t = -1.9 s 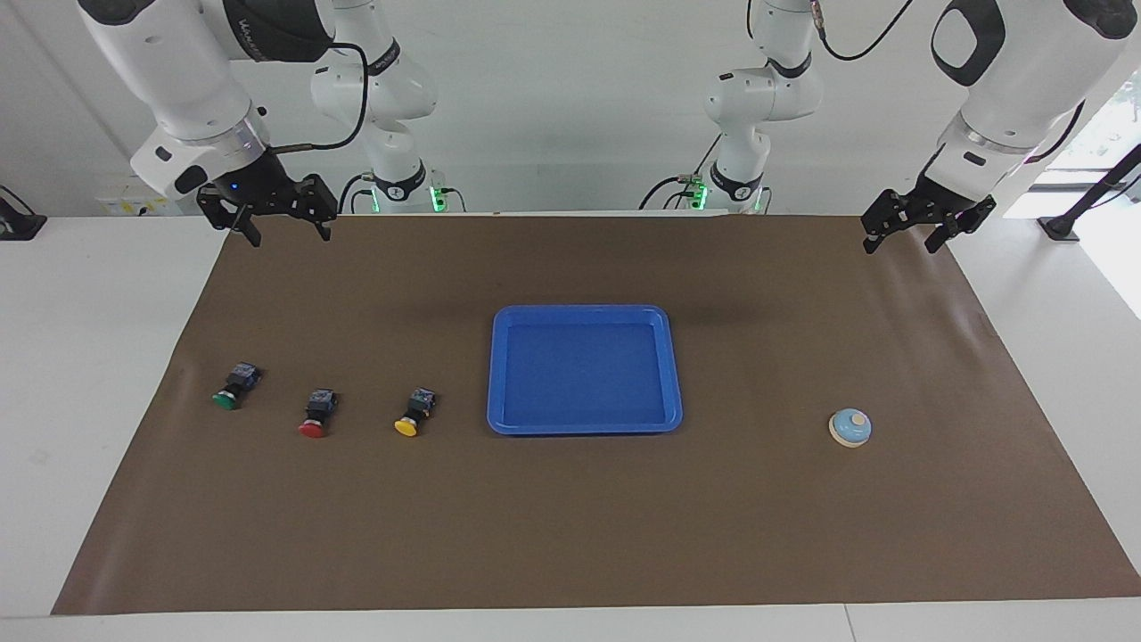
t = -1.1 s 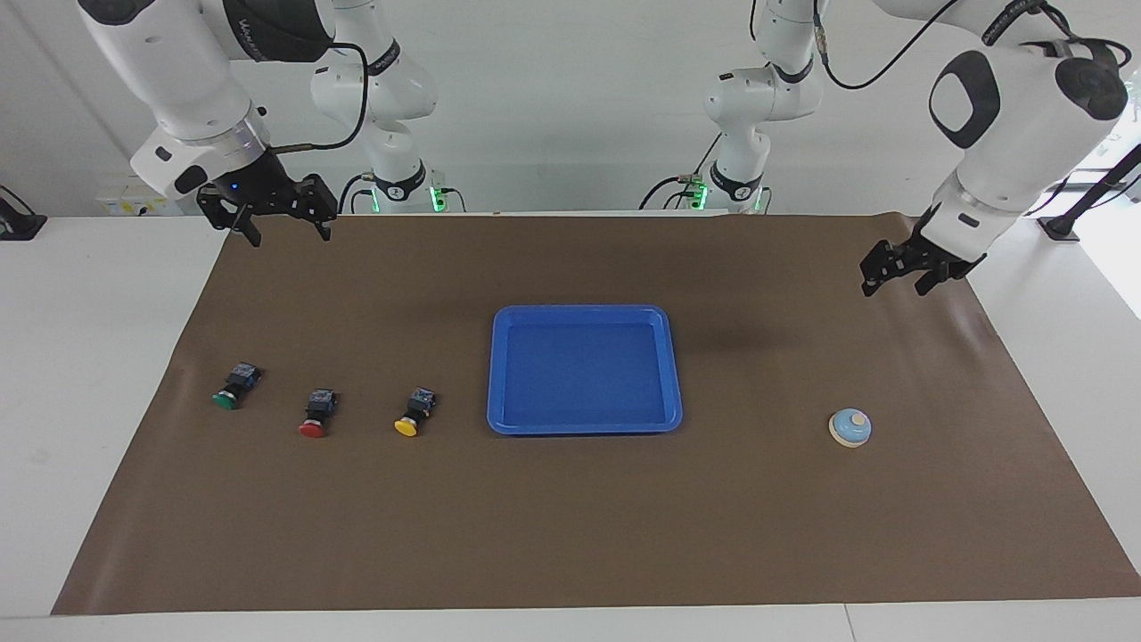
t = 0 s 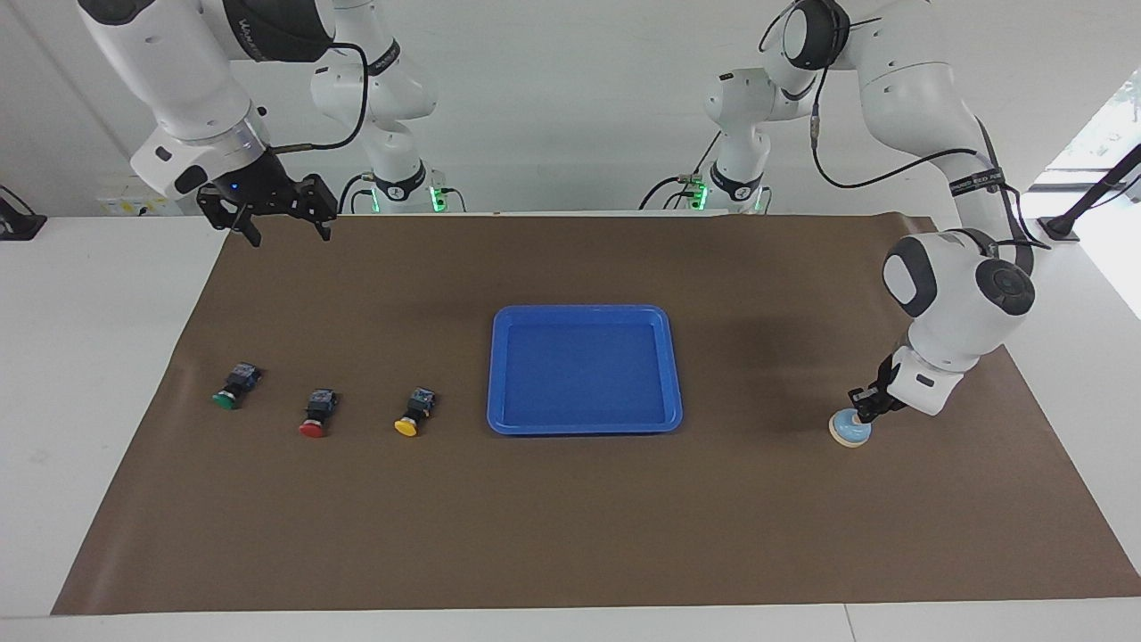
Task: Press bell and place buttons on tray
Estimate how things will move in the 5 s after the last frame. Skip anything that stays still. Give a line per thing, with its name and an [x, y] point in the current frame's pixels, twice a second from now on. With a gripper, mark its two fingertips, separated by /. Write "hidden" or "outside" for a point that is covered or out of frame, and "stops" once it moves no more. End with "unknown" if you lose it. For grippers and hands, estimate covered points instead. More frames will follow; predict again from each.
robot's left gripper: [871, 416]/[872, 416] [867, 419]/[868, 419] [877, 389]/[878, 389] [895, 298]/[902, 296] [867, 270]/[917, 264] [855, 266]/[910, 260] stops
robot's right gripper: [259, 240]/[324, 235] [259, 240]/[324, 235] [259, 240]/[324, 235] [259, 240]/[324, 235] [259, 240]/[324, 235] [260, 240]/[325, 235] [261, 239]/[326, 234] [291, 271]/[353, 268] [372, 357]/[424, 362] [394, 390]/[441, 400] [396, 399]/[442, 409]

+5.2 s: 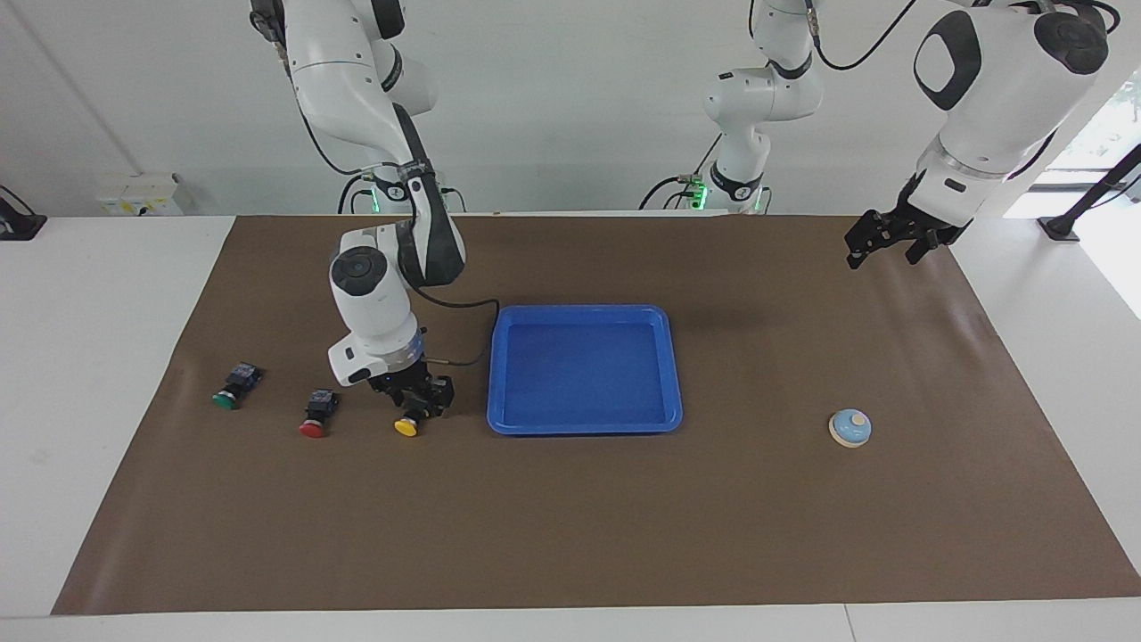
yellow push button: [414, 412] [426, 399] [440, 387] [499, 366] [531, 369] stops
robot's right gripper: [399, 403]/[440, 412] [410, 407]/[430, 412] [434, 378]/[456, 382] [495, 359]/[517, 363] [524, 366]/[545, 368] [518, 359]/[554, 365] [438, 357]/[486, 373] [289, 378]/[339, 389] [259, 390]/[308, 399] [280, 399]/[329, 406] [294, 404]/[340, 410]

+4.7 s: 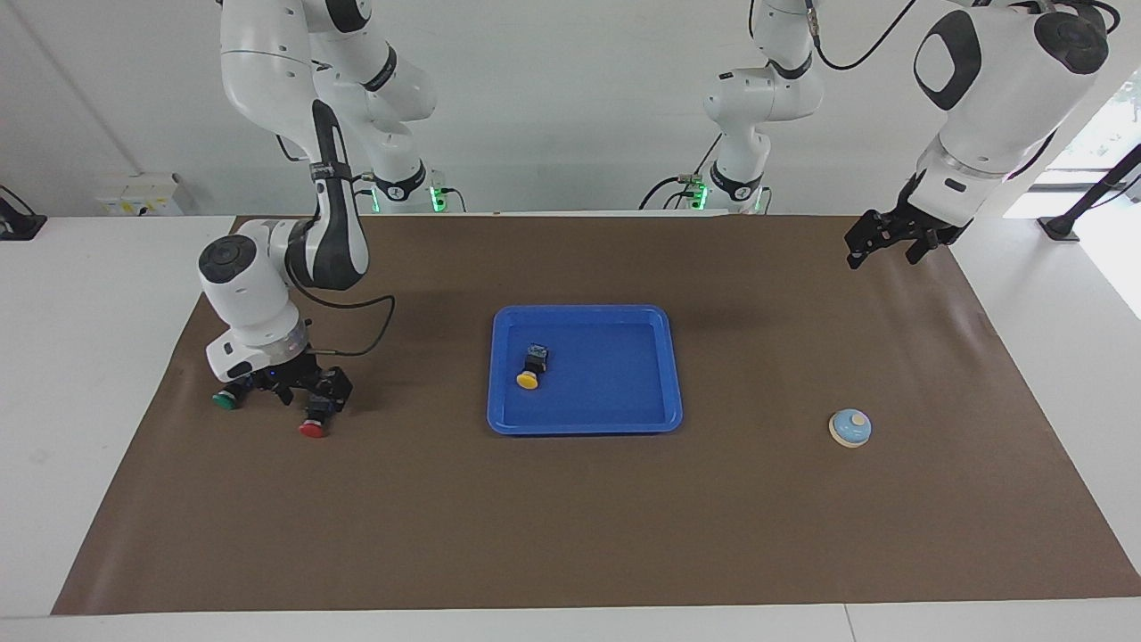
red push button: [317, 414] [317, 414] [324, 412] [429, 385] [542, 358] [583, 358] stops
robot's right gripper: [289, 402]/[338, 408] [305, 406]/[336, 410] [317, 404]/[339, 405] [392, 380]/[416, 381] [545, 339]/[567, 339] [578, 359]/[599, 359] [570, 359]/[593, 359] [538, 349]/[585, 359] [365, 353]/[417, 367] [219, 363]/[270, 374] [213, 368]/[259, 380]

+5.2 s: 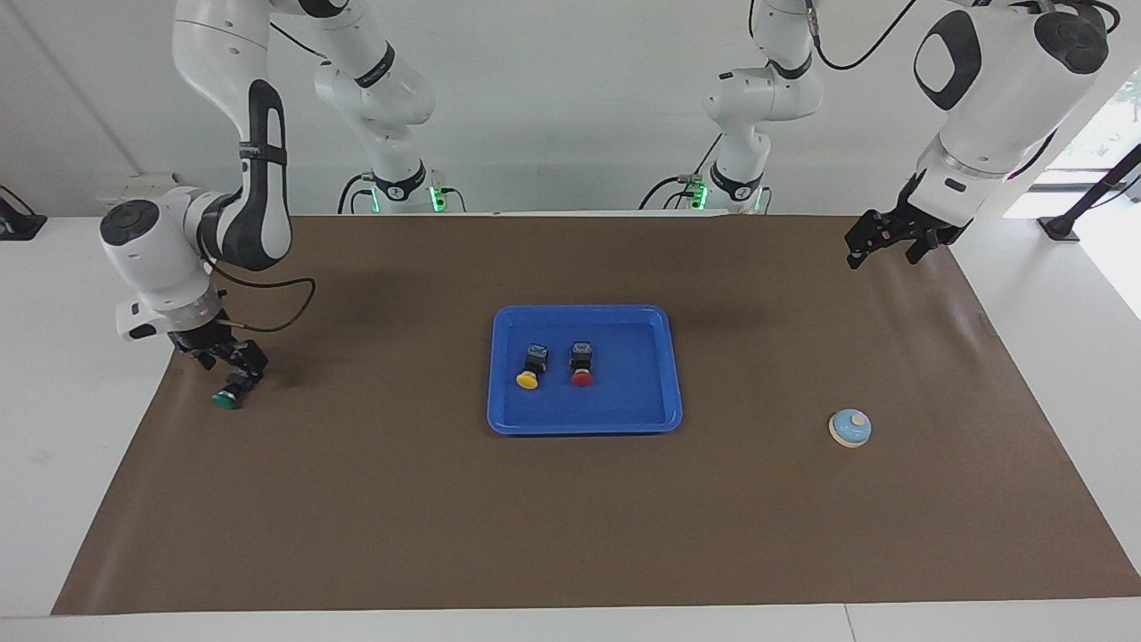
green push button: [235, 385] [235, 385] [237, 385] [283, 381] [440, 349] [567, 340] [615, 355] [623, 360] stops
robot's right gripper: [210, 367]/[254, 380] [215, 365]/[257, 379] [234, 372]/[252, 377] [274, 366]/[297, 369] [436, 336]/[460, 337] [561, 317]/[584, 318] [607, 349]/[627, 350] [611, 346]/[635, 348] [556, 337]/[606, 348] [384, 319]/[443, 323] [259, 266]/[324, 263]

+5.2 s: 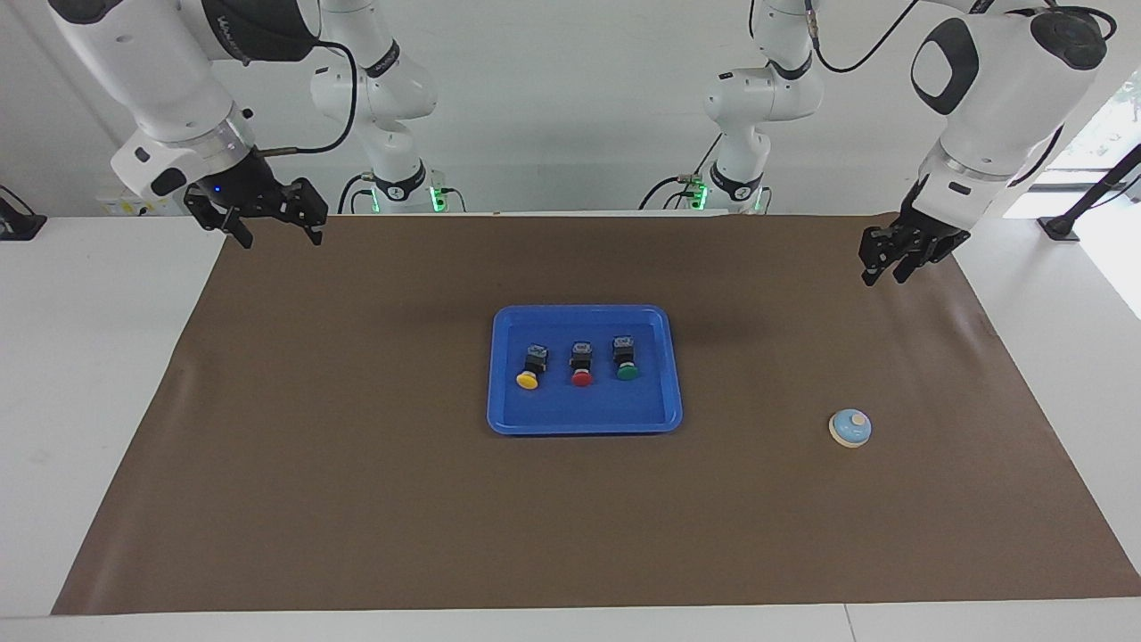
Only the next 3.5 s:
robot's left gripper: [873, 279]/[903, 275] [884, 369]/[884, 369] [875, 405]/[875, 405] [876, 420]/[876, 420] [872, 425]/[872, 425] [897, 393]/[897, 393] [902, 300]/[928, 296] [876, 270]/[931, 262]

